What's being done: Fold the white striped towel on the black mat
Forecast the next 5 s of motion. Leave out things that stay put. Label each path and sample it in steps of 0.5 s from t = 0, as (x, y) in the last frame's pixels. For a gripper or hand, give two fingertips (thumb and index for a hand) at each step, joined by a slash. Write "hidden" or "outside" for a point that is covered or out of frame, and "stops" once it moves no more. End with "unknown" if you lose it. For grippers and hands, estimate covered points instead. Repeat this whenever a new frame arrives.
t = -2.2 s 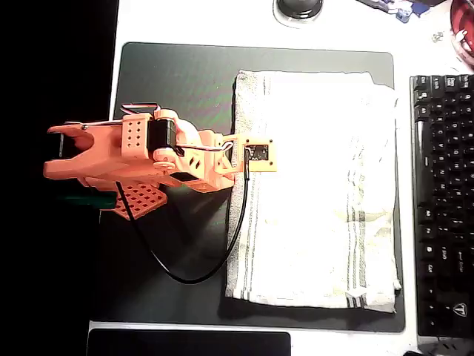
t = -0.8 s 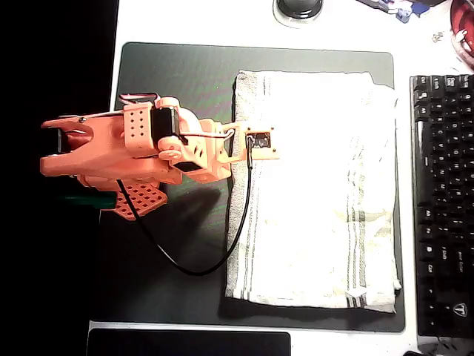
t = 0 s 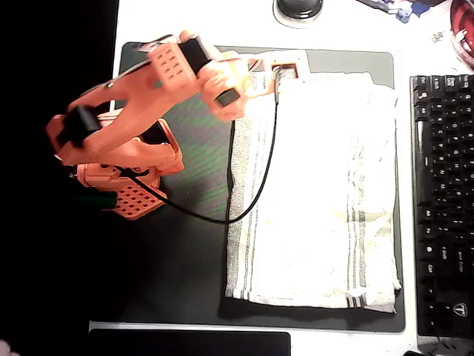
orange robot gripper: (241, 93)/(242, 99) (270, 49)/(271, 56) (290, 54)/(291, 61) (298, 57)/(298, 64) (300, 65)/(301, 72) (302, 75)/(304, 82) (301, 76)/(306, 88) (300, 75)/(306, 89) (300, 76)/(304, 86) (299, 77)/(302, 83) (305, 83)/(307, 88)
human hand: outside (6, 286)/(18, 270) (56, 280)/(73, 266) (80, 277)/(96, 262) (92, 278)/(108, 262) (102, 281)/(116, 264) (102, 283)/(116, 269) (95, 283)/(110, 271) (88, 283)/(103, 270) (81, 282)/(95, 269) outside

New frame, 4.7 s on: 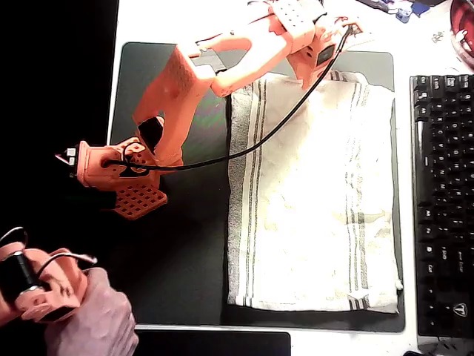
white striped towel: (313, 193) (313, 194) (315, 206) (316, 233) (314, 249) (315, 257) (315, 258) (315, 258) (315, 258) (313, 243) (313, 206)
orange robot gripper: (299, 78)/(301, 82) (309, 86)/(310, 92) (315, 117)/(315, 123) (314, 184)/(314, 190) (309, 255)/(308, 261) (297, 279)/(295, 295) (293, 229)/(291, 250) (290, 192)/(290, 212) (286, 198)/(287, 207) (289, 181)/(291, 187) (297, 146)/(300, 150)
human hand: (78, 282)/(93, 268) outside outside outside outside outside outside outside outside outside (78, 347)/(92, 332)

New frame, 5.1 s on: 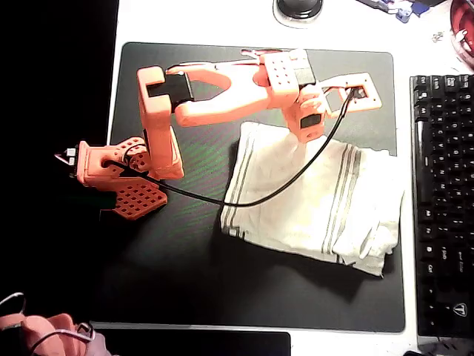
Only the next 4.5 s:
white striped towel: (313, 197) (311, 187) (310, 194) stops
orange robot gripper: (299, 138)/(302, 142) (294, 129)/(298, 137) (276, 130)/(280, 148) (255, 142)/(257, 158) (241, 155)/(244, 168) (238, 161)/(239, 170) (235, 162)/(236, 169) stops
human hand: (78, 347)/(92, 332) (65, 355)/(78, 346) outside outside outside outside outside outside outside outside

